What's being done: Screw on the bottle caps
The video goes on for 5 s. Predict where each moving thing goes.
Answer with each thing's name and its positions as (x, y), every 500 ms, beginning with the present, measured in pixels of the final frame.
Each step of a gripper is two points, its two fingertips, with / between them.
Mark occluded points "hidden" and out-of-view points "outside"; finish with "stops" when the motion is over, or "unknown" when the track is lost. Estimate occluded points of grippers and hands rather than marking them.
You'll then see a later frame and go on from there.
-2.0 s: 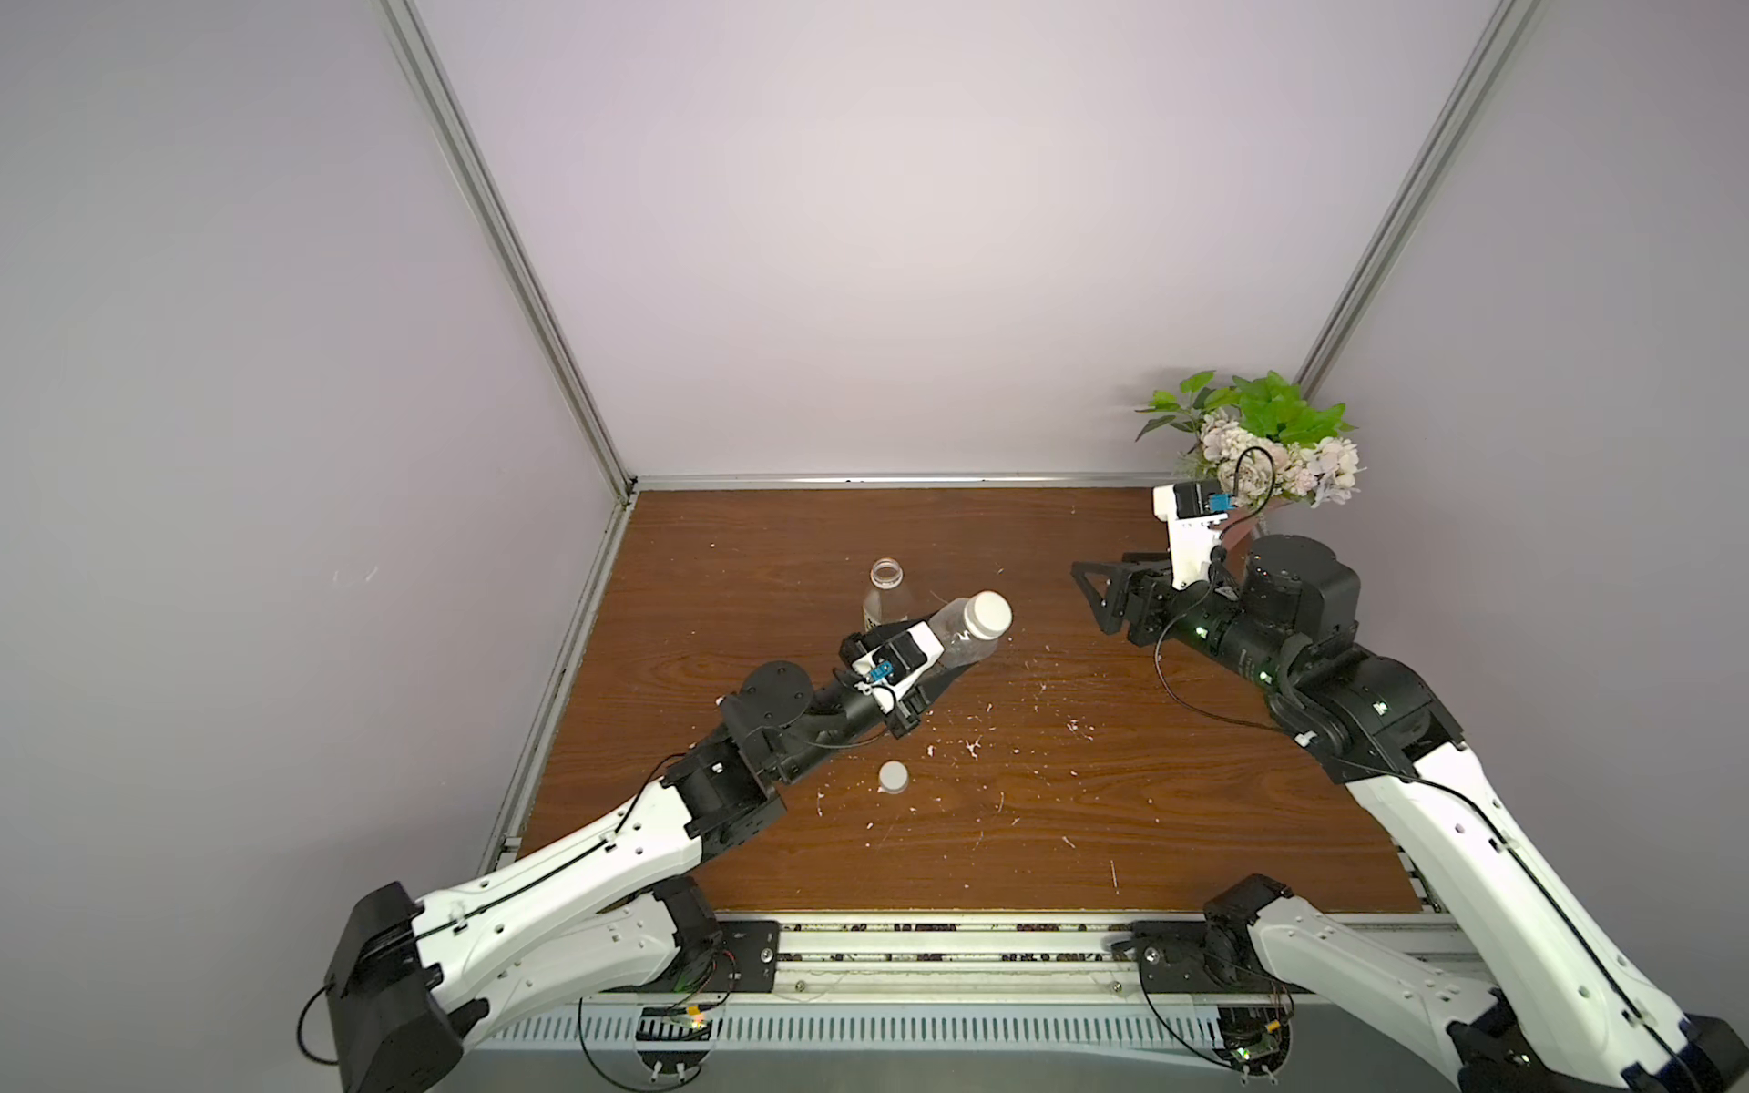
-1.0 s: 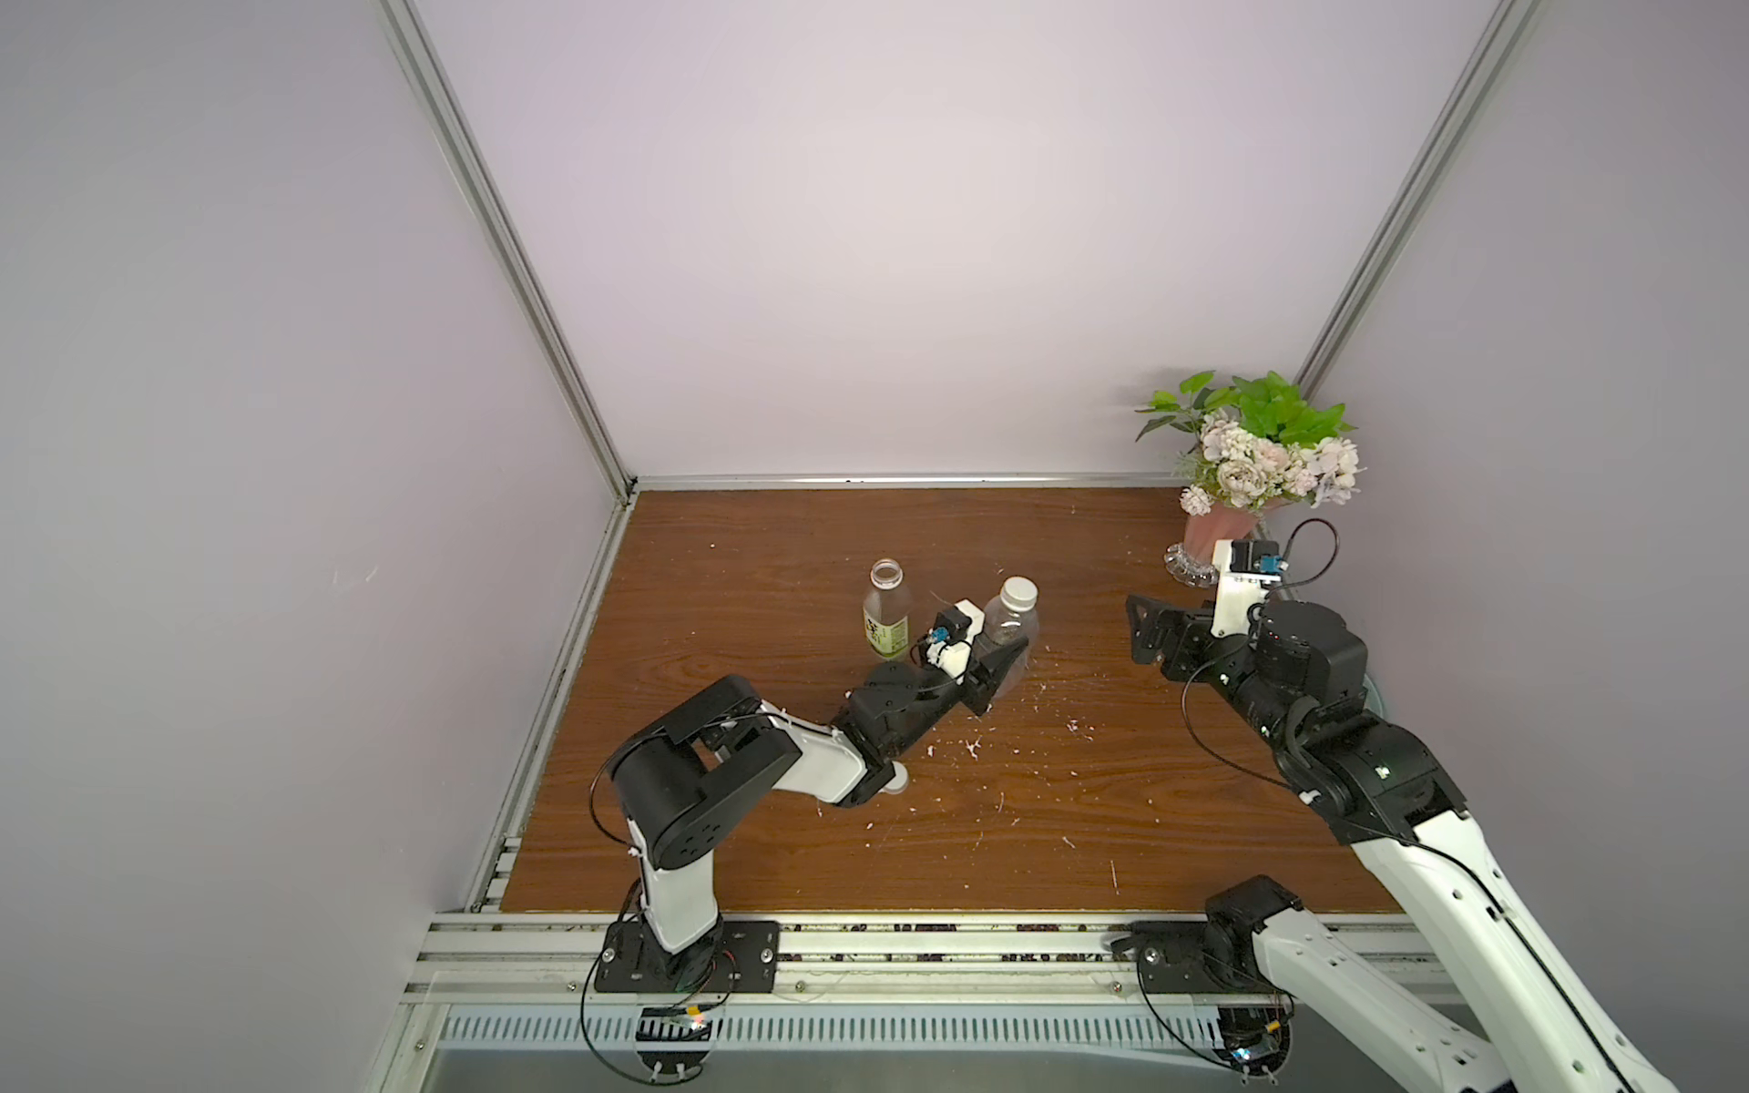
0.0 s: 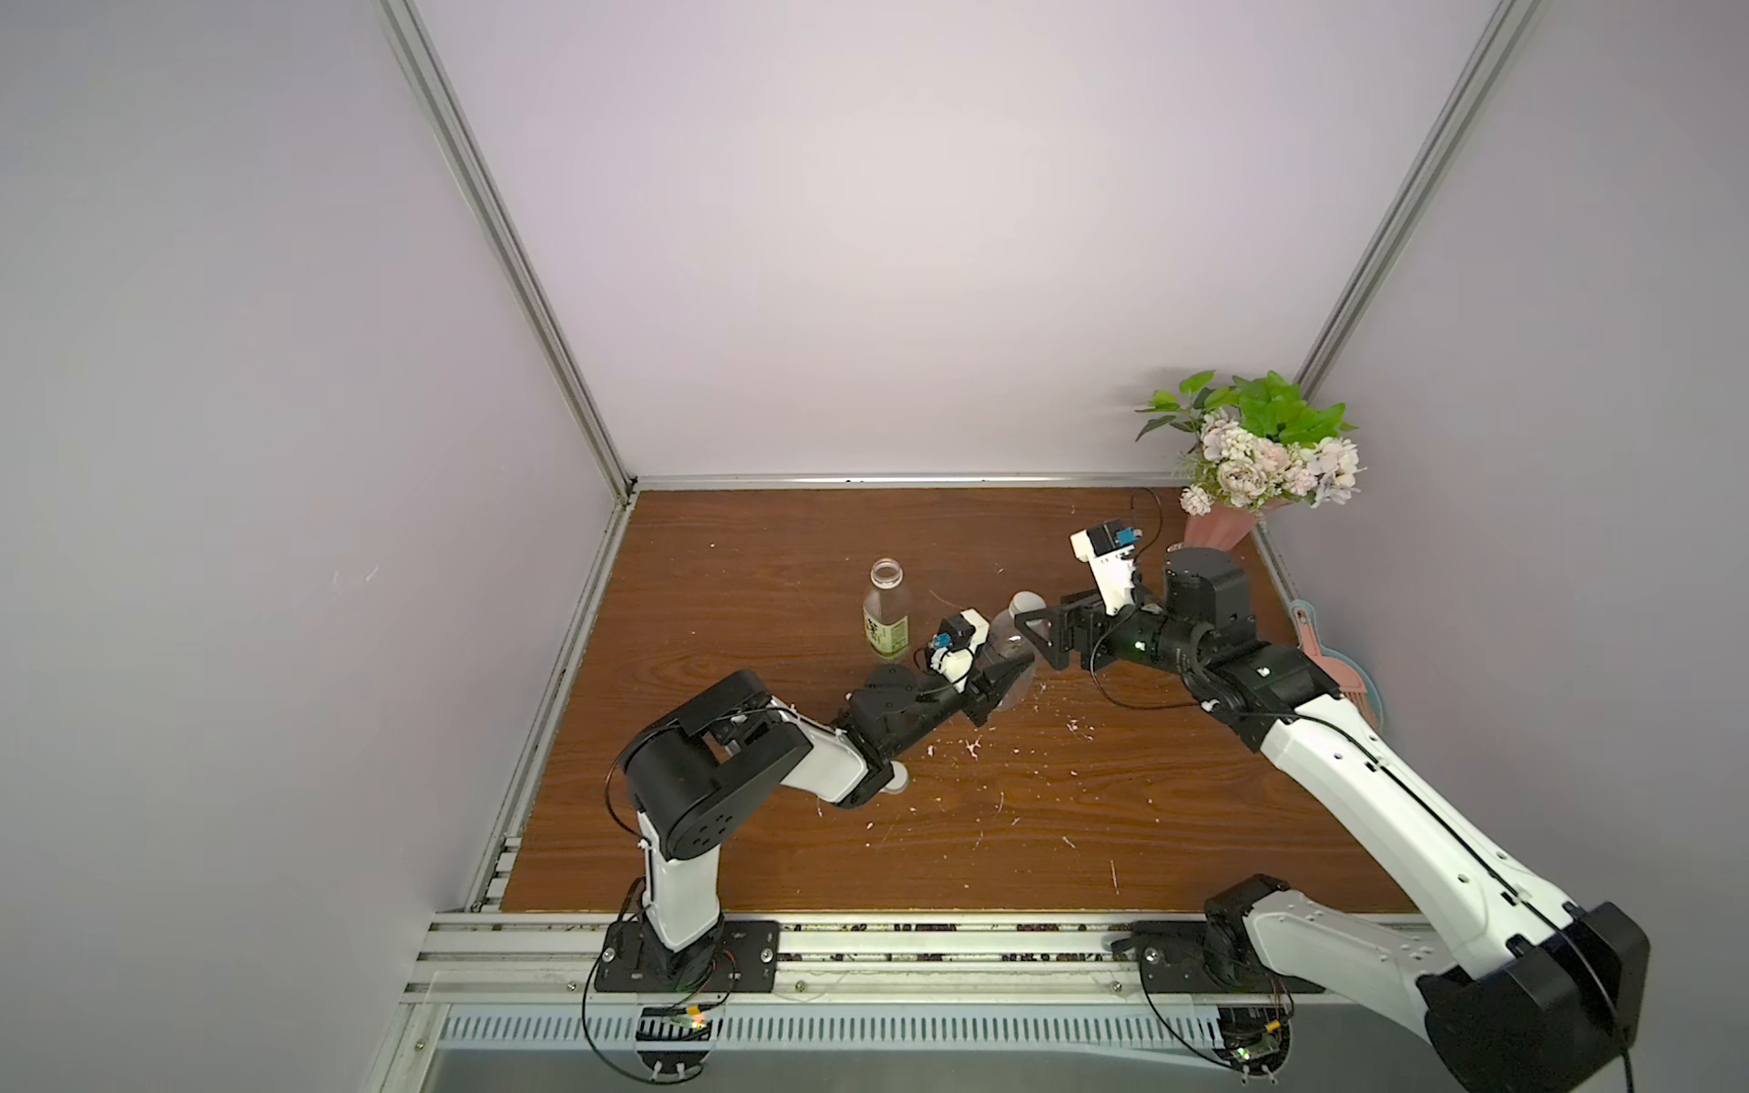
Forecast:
clear capped bottle: (1008, 653) (1008, 656) (1011, 656) (1011, 658) (1025, 662) (1042, 665) (1058, 669) stops
robot's left gripper: (1006, 634)/(1026, 654) (1007, 636)/(1027, 656) (1010, 637)/(1029, 657) (1010, 640)/(1029, 660) (1008, 638)/(1030, 661) (980, 627)/(1028, 675) (904, 603)/(966, 635) (859, 605)/(926, 626) stops
robot's right gripper: (1017, 618)/(1060, 601) (1012, 623)/(1051, 608) (1010, 622)/(1037, 611) (1010, 617)/(1031, 609) (1013, 615)/(1031, 607) (1038, 600)/(1060, 593) (1055, 636)/(1079, 631) (1051, 633)/(1075, 627) (1052, 634)/(1077, 629) (1052, 640)/(1086, 632) (1050, 635)/(1100, 624)

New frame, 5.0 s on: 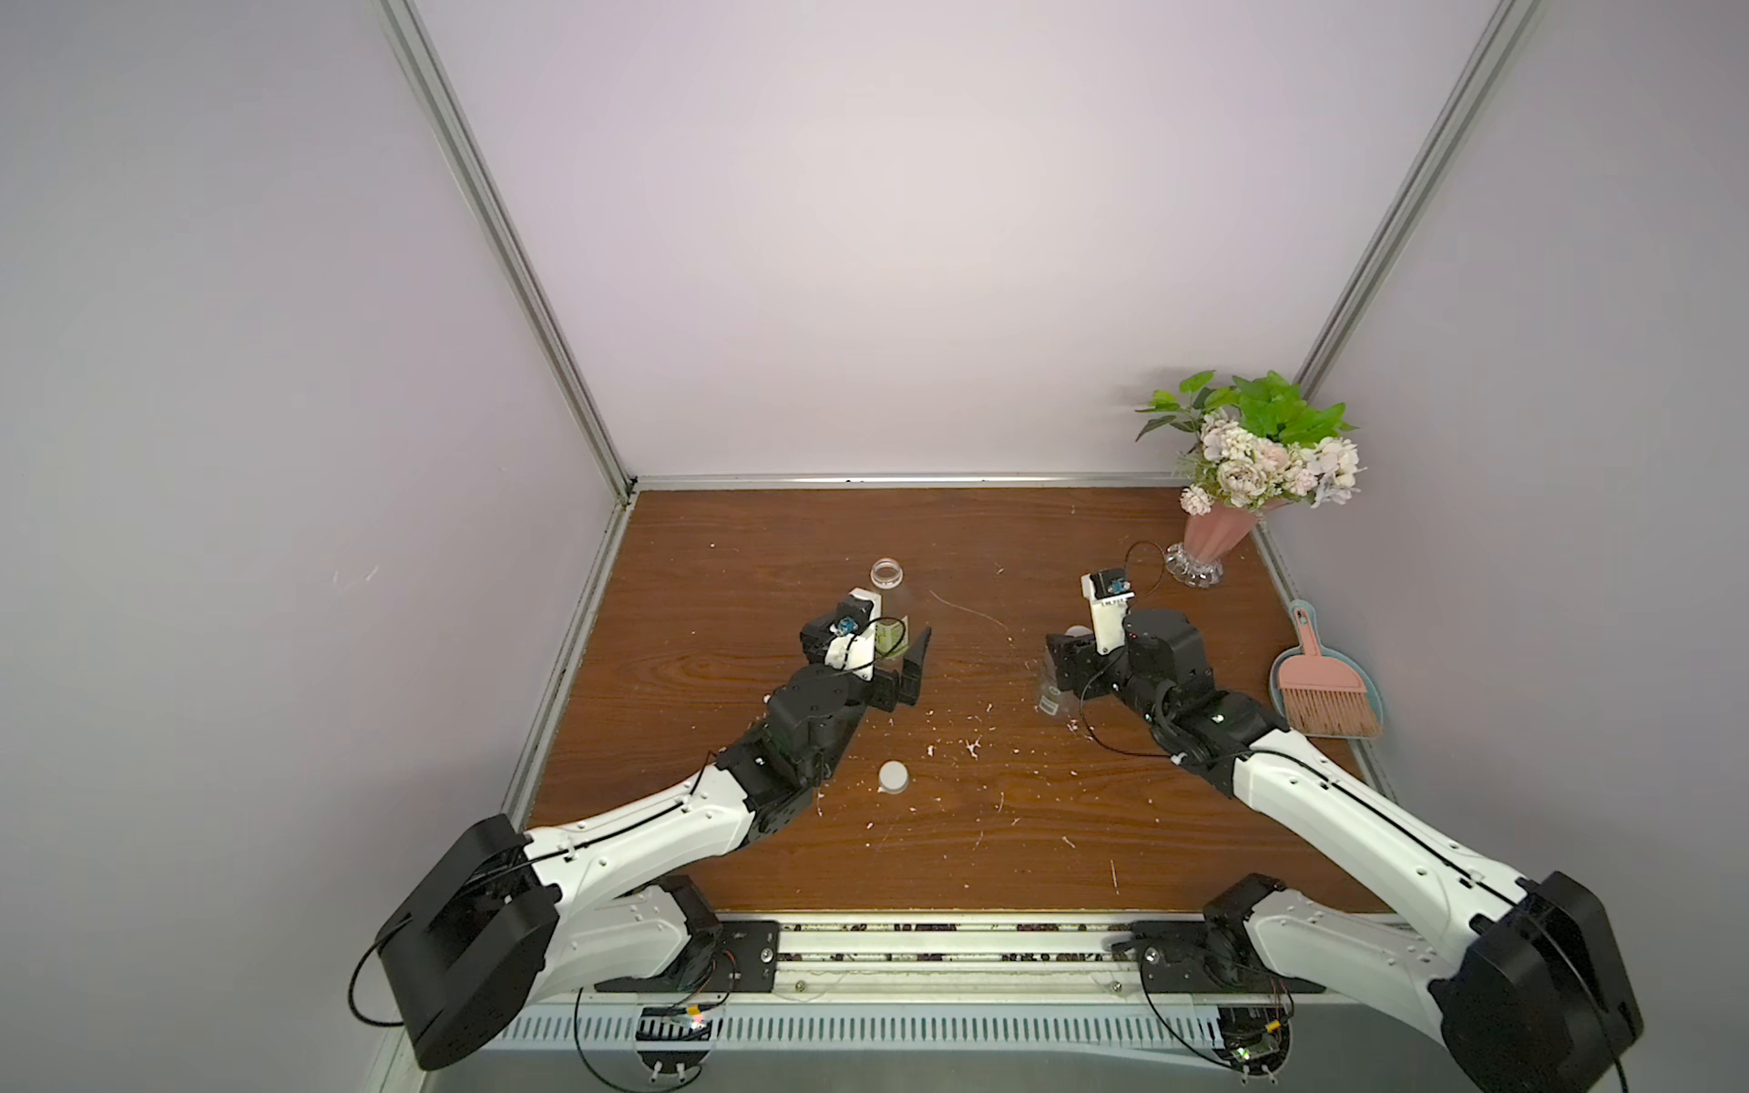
green-label bottle: (885, 612) (885, 612) (885, 612) (885, 612) (885, 612) (885, 612) (885, 612) (885, 612) (888, 607) (903, 579) (931, 548)
robot's left gripper: (852, 607)/(920, 627) (794, 588)/(866, 597) (750, 594)/(821, 591) (745, 602)/(816, 596) (735, 604)/(807, 595) (734, 604)/(805, 595) (734, 605)/(805, 596) (734, 606)/(805, 597) (734, 606)/(805, 597) (774, 595)/(842, 604) (854, 574)/(911, 620)
robot's right gripper: (1049, 637)/(1098, 626) (1055, 578)/(1118, 562) (953, 596)/(1005, 562) (896, 599)/(939, 562) (877, 607)/(918, 569) (869, 600)/(911, 566) (865, 606)/(905, 575) (865, 602)/(898, 577) (868, 600)/(894, 581) (900, 550)/(923, 535) (931, 530)/(949, 516)

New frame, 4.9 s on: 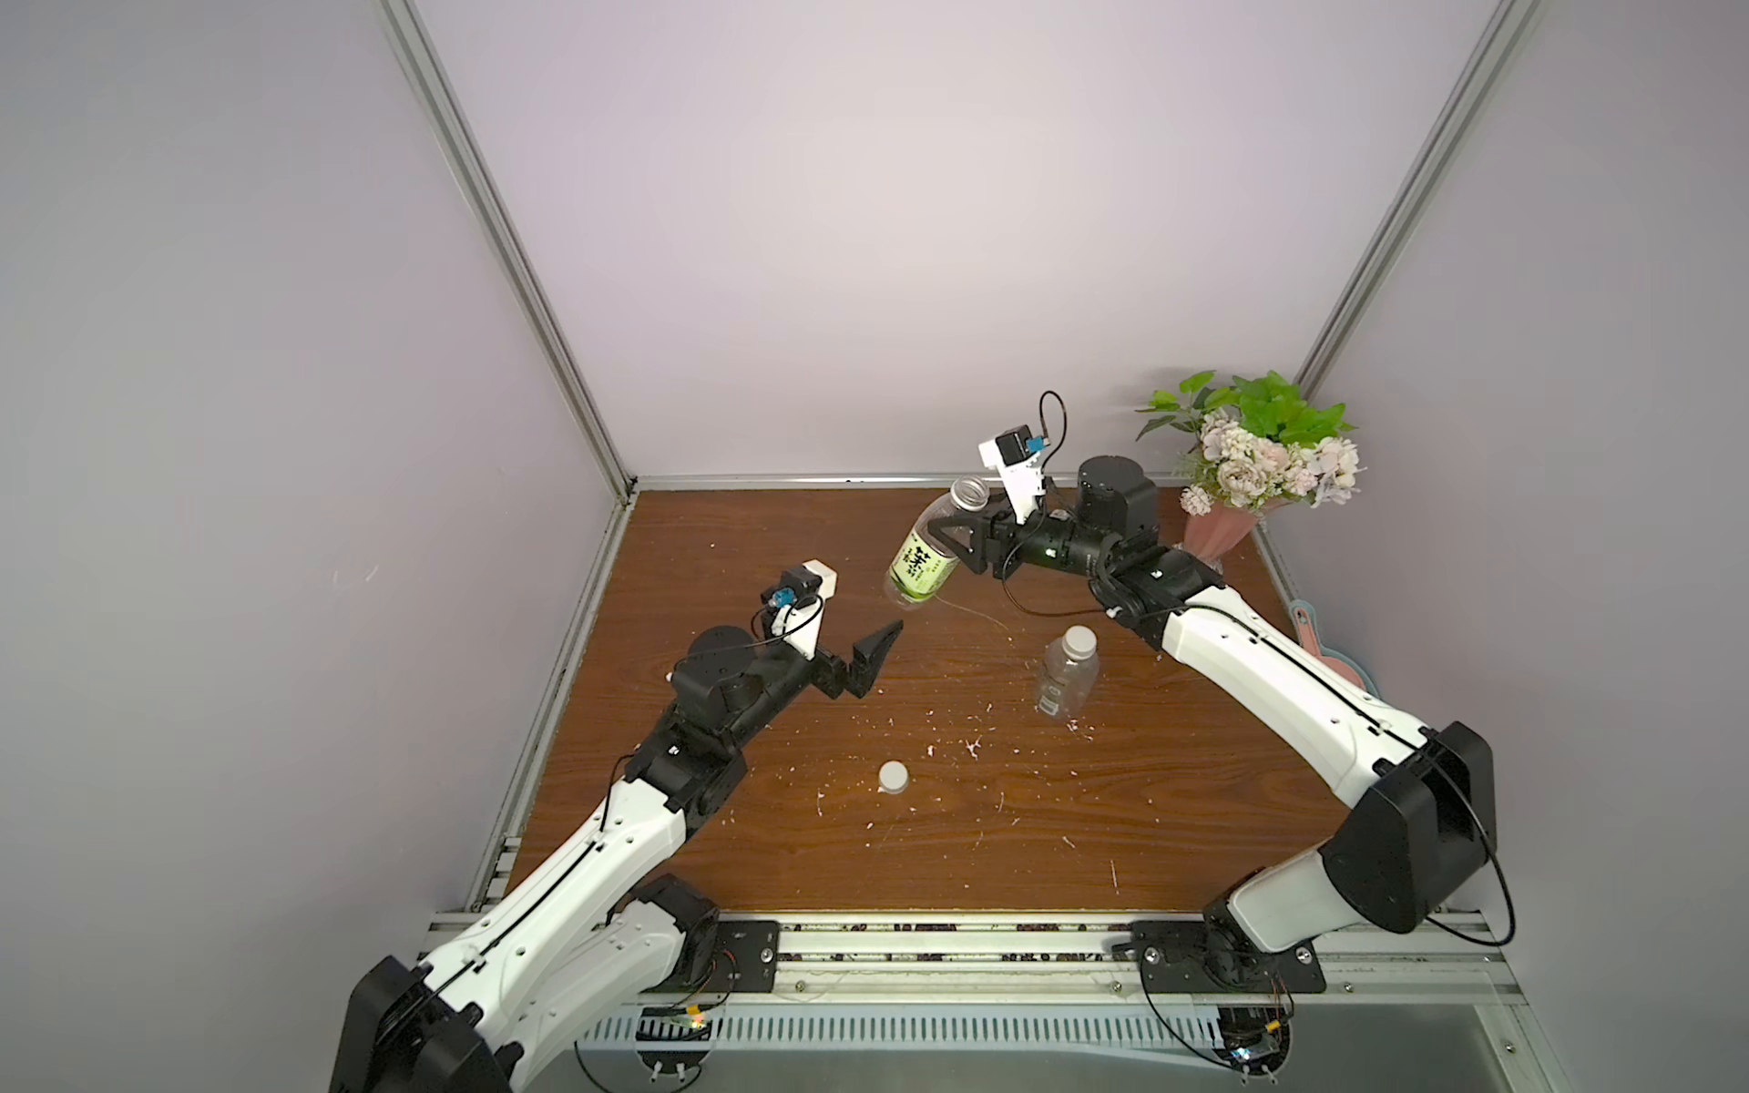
green-label bottle: (932, 546) (930, 556) (929, 572) (929, 577) (924, 577) (924, 577) (920, 580) (912, 577) (881, 563) (832, 551) (788, 545)
robot's left gripper: (834, 582)/(894, 622) (880, 571)/(933, 622) (884, 565)/(937, 616) (892, 572)/(938, 615) (897, 575)/(936, 611) (897, 577)/(935, 610) (901, 581)/(931, 607) (895, 580)/(925, 604) (873, 578)/(903, 598) (821, 557)/(854, 573) (772, 561)/(810, 571)
robot's right gripper: (932, 525)/(952, 510) (931, 536)/(945, 522) (930, 563)/(942, 552) (928, 561)/(938, 549) (923, 563)/(934, 551) (921, 564)/(931, 552) (917, 568)/(928, 557) (920, 578)/(940, 561) (992, 514)/(1030, 485) (964, 605)/(1003, 565) (922, 715)/(951, 661)

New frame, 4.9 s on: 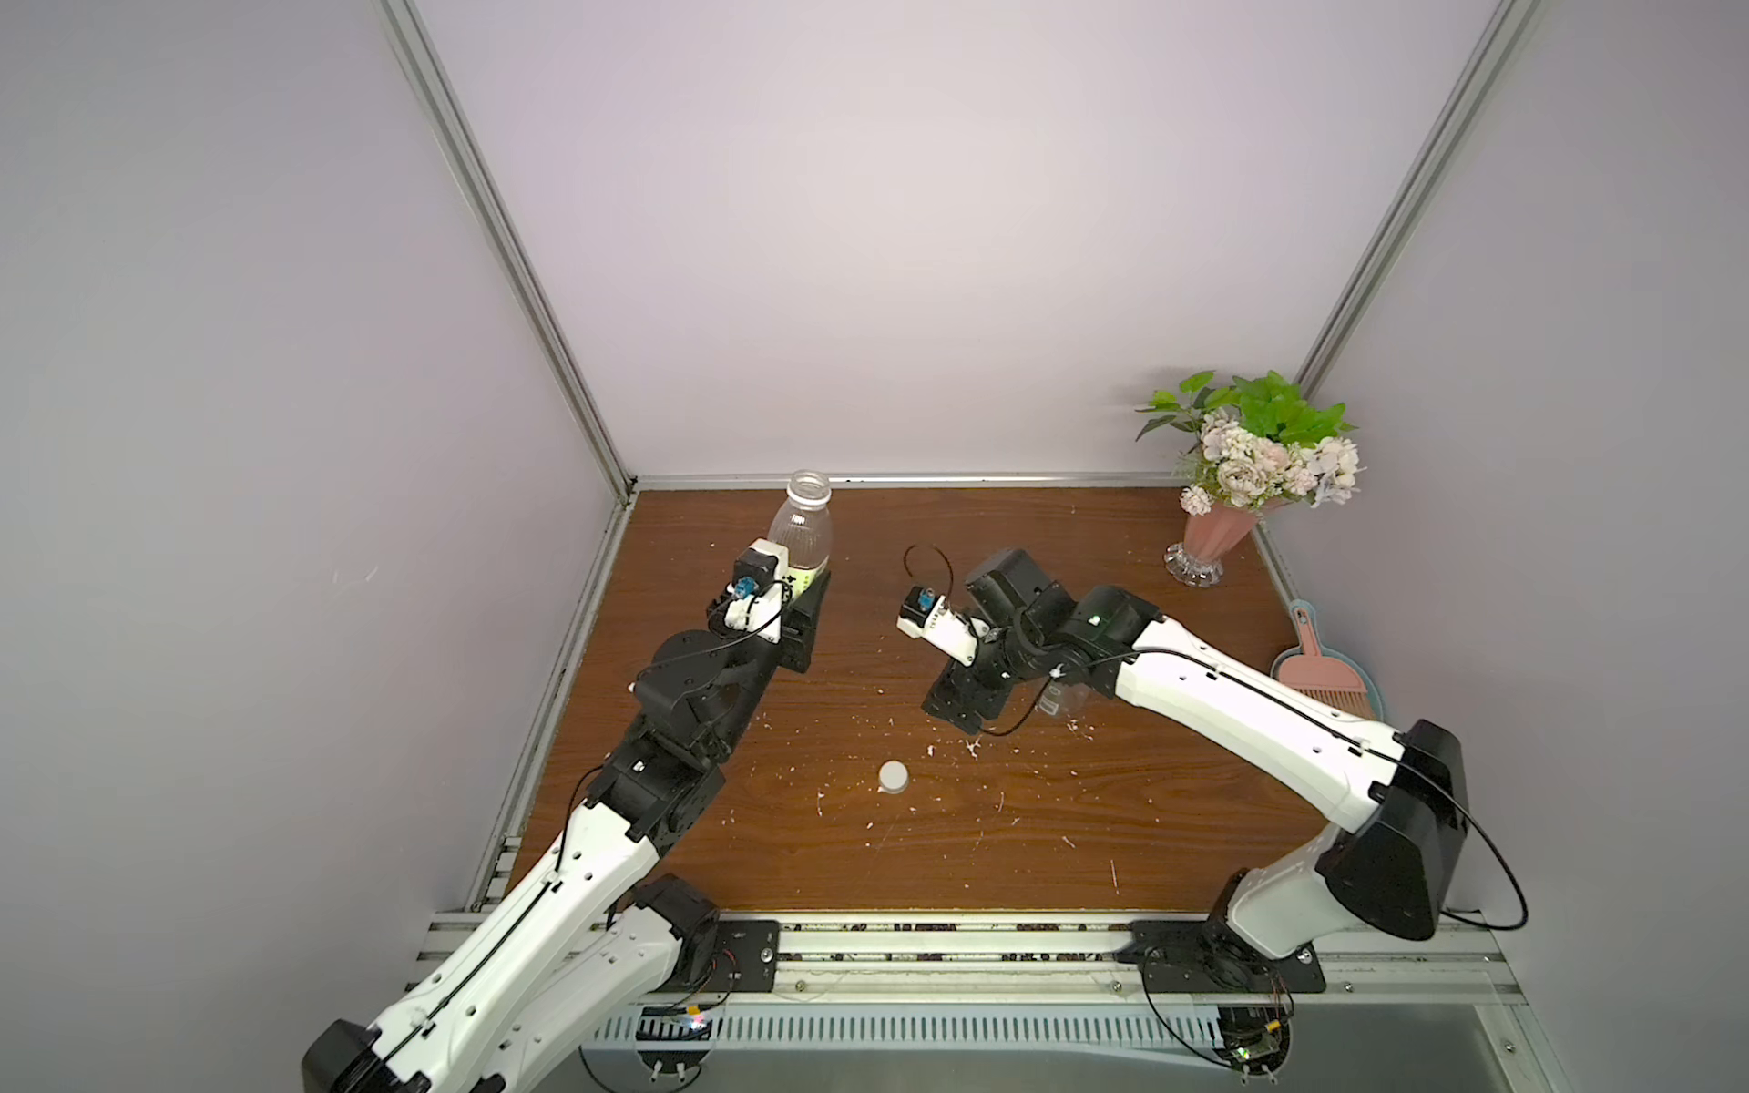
green-label bottle: (792, 544) (762, 555) (761, 559) (760, 563) (760, 563) (760, 563) (760, 564) (773, 568) (831, 617) (888, 665) (921, 693)
white bottle cap: (891, 776) (891, 776) hidden hidden hidden hidden hidden (915, 648) (949, 645) (982, 643) (995, 649)
robot's left gripper: (781, 559)/(817, 571) (748, 568)/(787, 575) (746, 578)/(786, 585) (743, 578)/(783, 585) (743, 581)/(782, 587) (742, 581)/(782, 587) (743, 583)/(783, 590) (762, 585)/(801, 596) (855, 622)/(882, 649) (897, 669)/(915, 708) (903, 687)/(918, 727)
robot's right gripper: (925, 705)/(955, 653) (906, 775)/(927, 719) (896, 800)/(913, 748) (881, 797)/(898, 749) (884, 792)/(898, 756) (888, 791)/(899, 761) (888, 788)/(898, 763) (911, 665)/(924, 642) (975, 623)/(988, 599) (1001, 646)/(1008, 619) (997, 665)/(999, 637)

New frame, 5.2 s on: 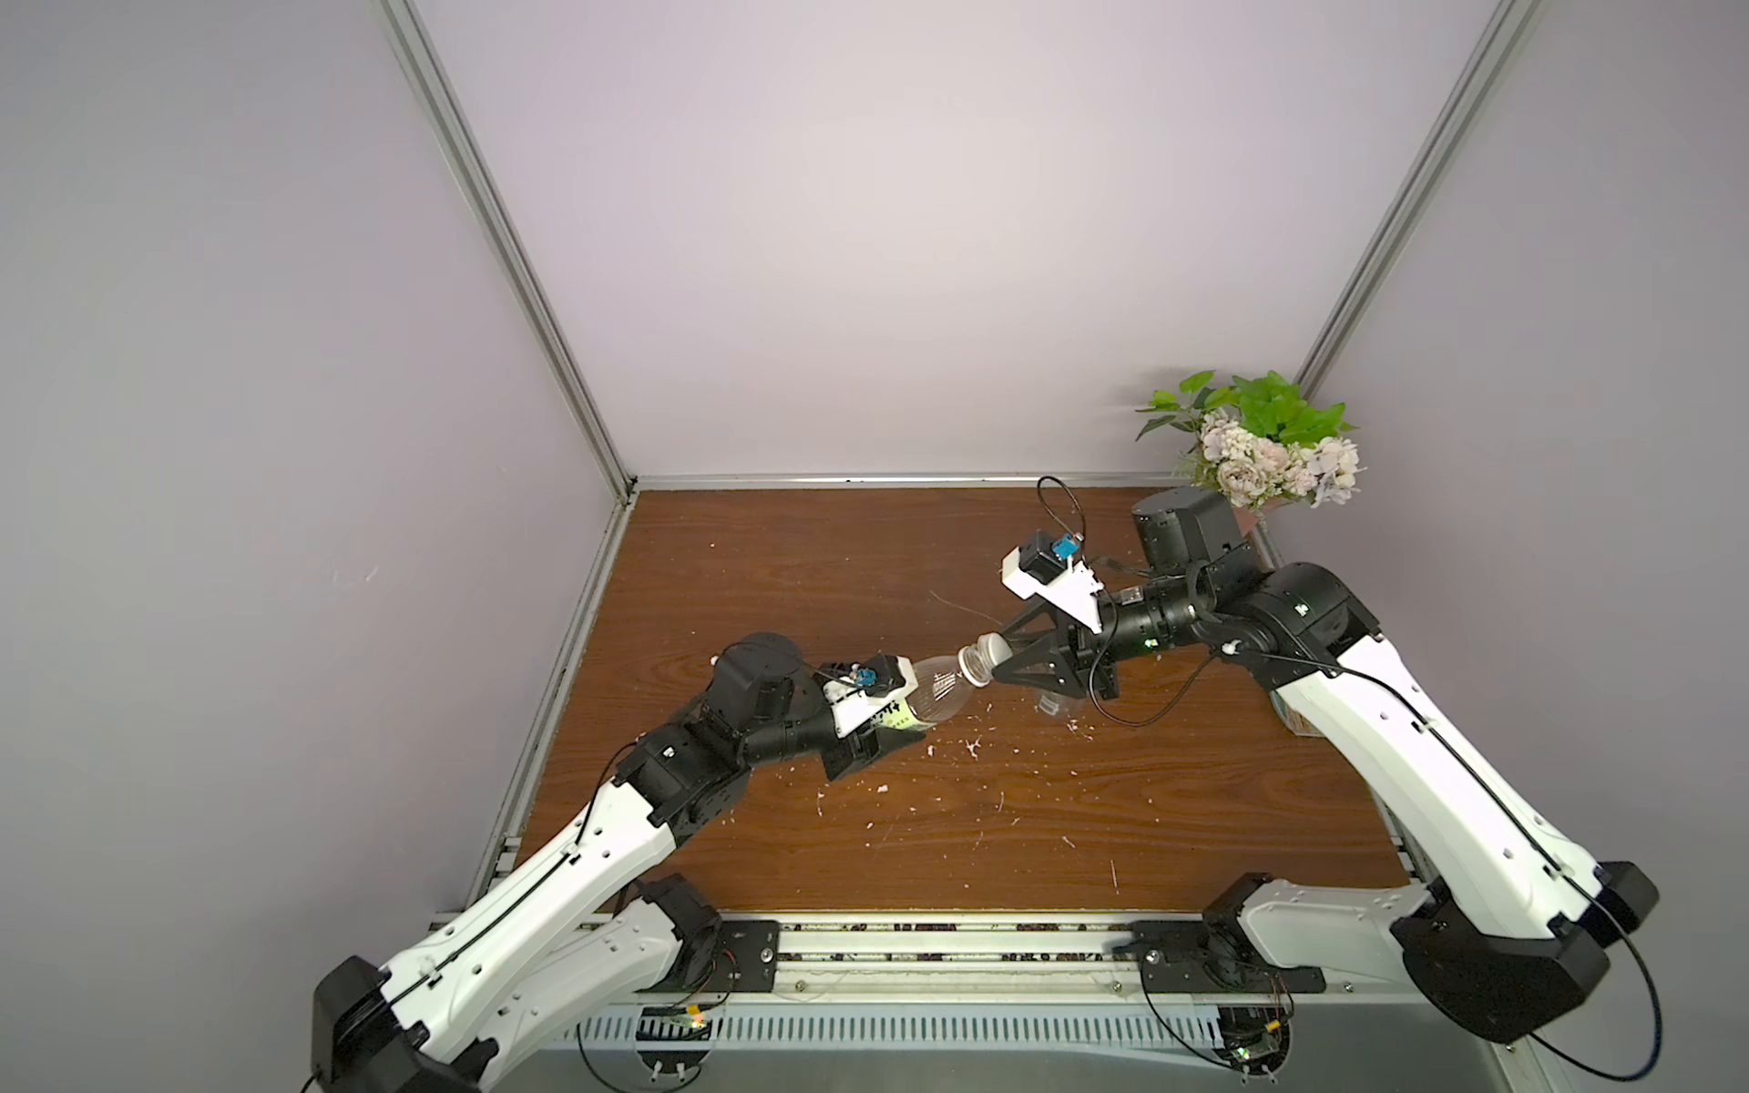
green-label bottle: (924, 694) (929, 705) (921, 710) (921, 713) (915, 716) (915, 716) (913, 716) (900, 711) (884, 697) (873, 689) (869, 691)
white bottle cap: (992, 653) (987, 659) (984, 664) (981, 674) (976, 683) (976, 683) (973, 683) (959, 679) (939, 668) (926, 664) (924, 672)
robot's left gripper: (905, 688)/(919, 728) (910, 698)/(922, 739) (902, 701)/(914, 742) (899, 702)/(912, 743) (897, 707)/(909, 747) (898, 709)/(909, 746) (896, 713)/(907, 748) (880, 704)/(892, 738) (868, 681)/(881, 713) stops
robot's right gripper: (995, 668)/(997, 640) (990, 671)/(991, 644) (988, 675)/(988, 649) (985, 690)/(985, 664) (979, 701)/(979, 673) (979, 699)/(981, 671) (975, 700)/(977, 673) (958, 697)/(962, 675) (932, 680)/(939, 668) (927, 672)/(939, 661) (922, 689)/(935, 681)

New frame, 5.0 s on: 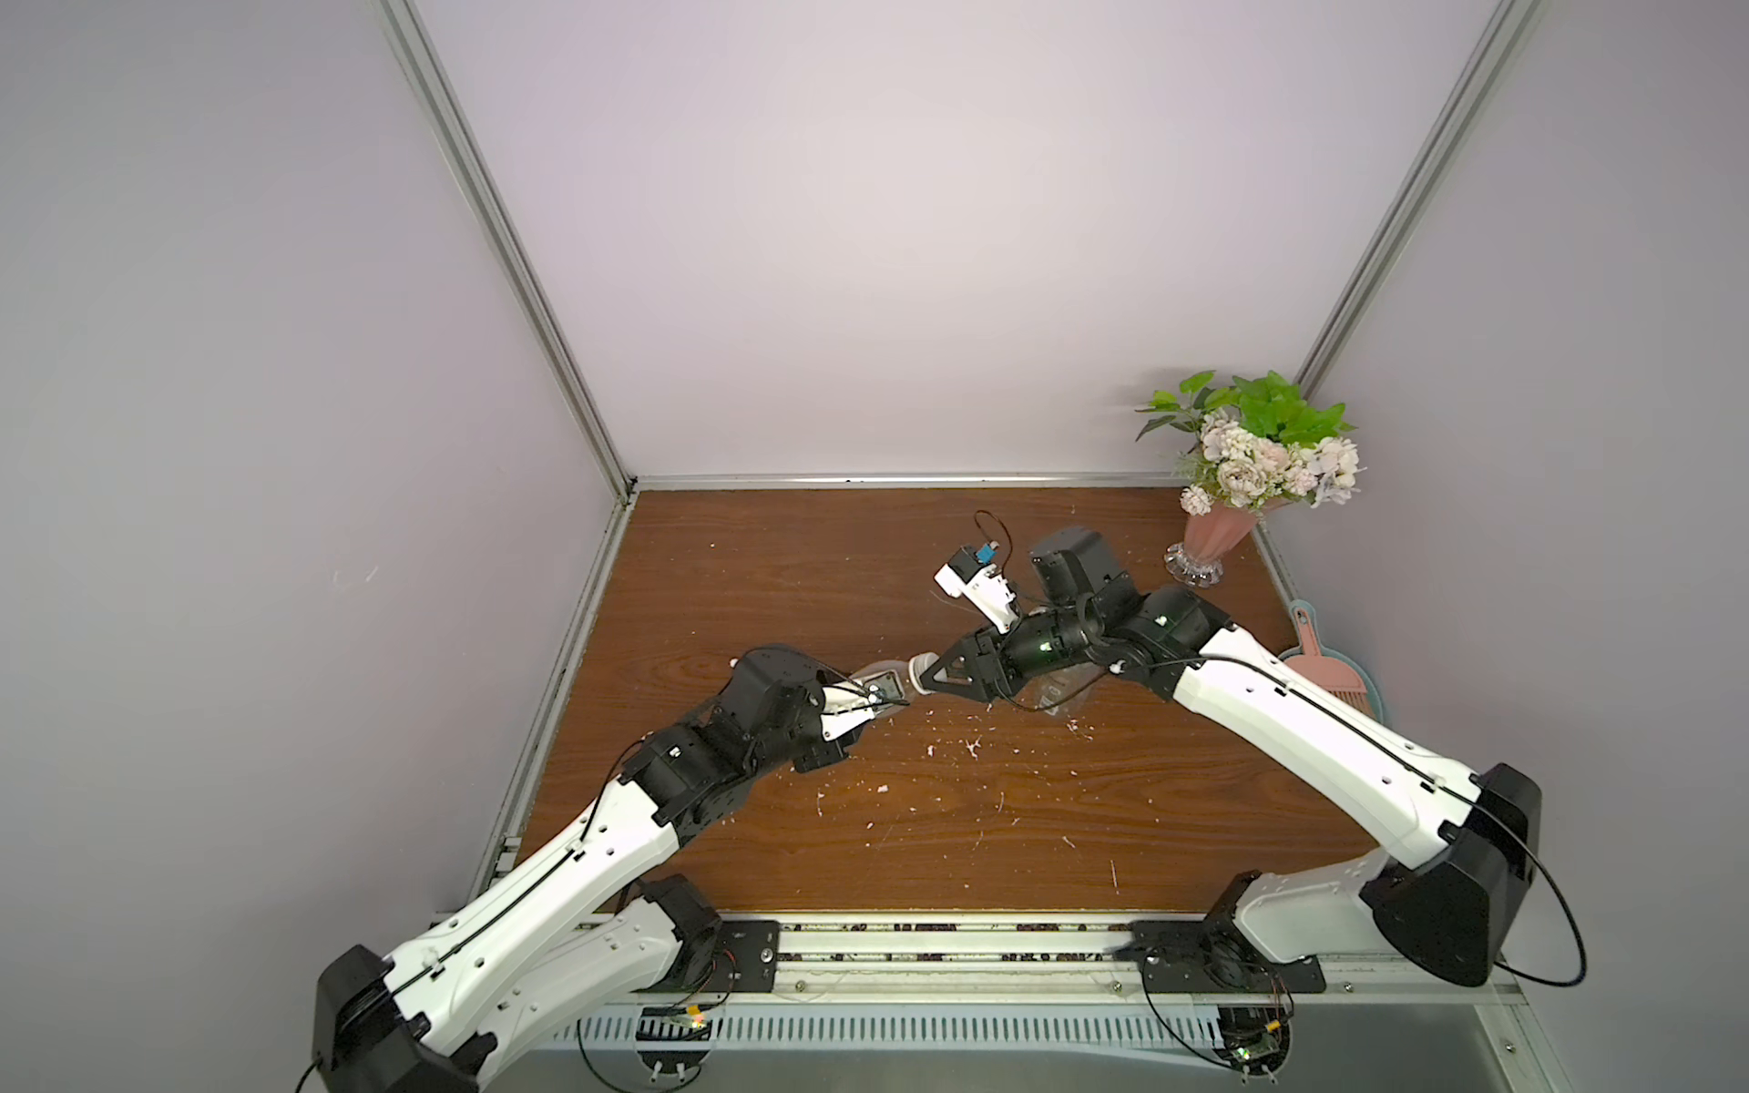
green-label bottle: (869, 691) (855, 689) (850, 667) (862, 651) (884, 647) (911, 662) (933, 707) (949, 721) stops
white bottle cap: (924, 672) (910, 672) (913, 656) (936, 638) (958, 635) (978, 651) (997, 694) (1012, 709) stops
robot's left gripper: (857, 679)/(869, 709) (839, 677)/(850, 707) (834, 652)/(845, 680) (839, 631)/(852, 658) (872, 626)/(887, 654) (897, 634)/(913, 666) (921, 691)/(931, 727) (940, 706)/(946, 744) stops
robot's right gripper: (922, 689)/(935, 681) (909, 676)/(920, 686) (912, 655)/(916, 676) (921, 629)/(922, 653) (937, 606)/(936, 638) (996, 561)/(1015, 560) (1051, 676)/(1066, 621) (1022, 749)/(1020, 680) (1012, 742)/(1010, 681) (1014, 739)/(1013, 693) (1011, 737)/(1012, 696)

